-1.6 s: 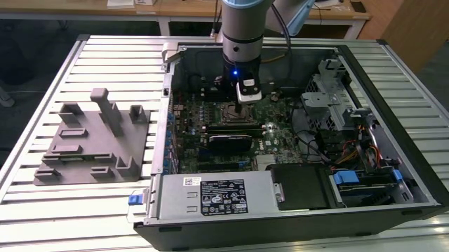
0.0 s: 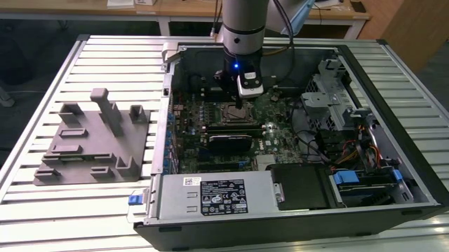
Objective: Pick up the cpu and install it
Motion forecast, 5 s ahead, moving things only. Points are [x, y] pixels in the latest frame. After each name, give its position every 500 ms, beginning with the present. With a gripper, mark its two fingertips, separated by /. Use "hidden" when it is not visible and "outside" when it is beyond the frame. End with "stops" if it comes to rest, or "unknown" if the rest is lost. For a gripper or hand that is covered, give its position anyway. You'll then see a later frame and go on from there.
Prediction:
gripper: [240, 110]/[240, 109] [240, 109]/[240, 109] [240, 110]/[240, 110] [240, 113]/[240, 113] [241, 116]/[241, 116] [241, 119]/[241, 119] [242, 120]/[241, 120] [241, 120]/[241, 120] [241, 120]/[241, 120] [240, 120]/[240, 120] [238, 122]/[238, 122]

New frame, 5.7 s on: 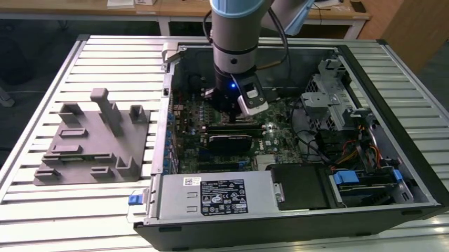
gripper: [233, 124]/[232, 124] [230, 126]/[230, 126] [230, 125]/[229, 125] [228, 124]/[228, 124] [228, 126]/[228, 126] [227, 125]/[226, 125] [224, 125]/[224, 125] stops

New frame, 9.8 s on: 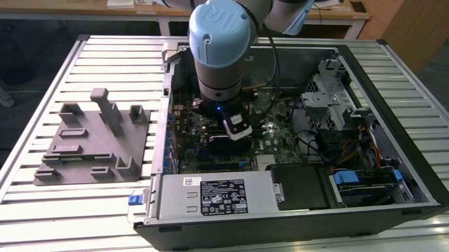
gripper: [222, 125]/[222, 125] [222, 122]/[222, 122] [222, 121]/[222, 121] [223, 119]/[223, 119] [225, 117]/[225, 117] [228, 115]/[228, 115] [231, 115]/[231, 115] [235, 116]/[234, 116] [236, 114]/[235, 114] stops

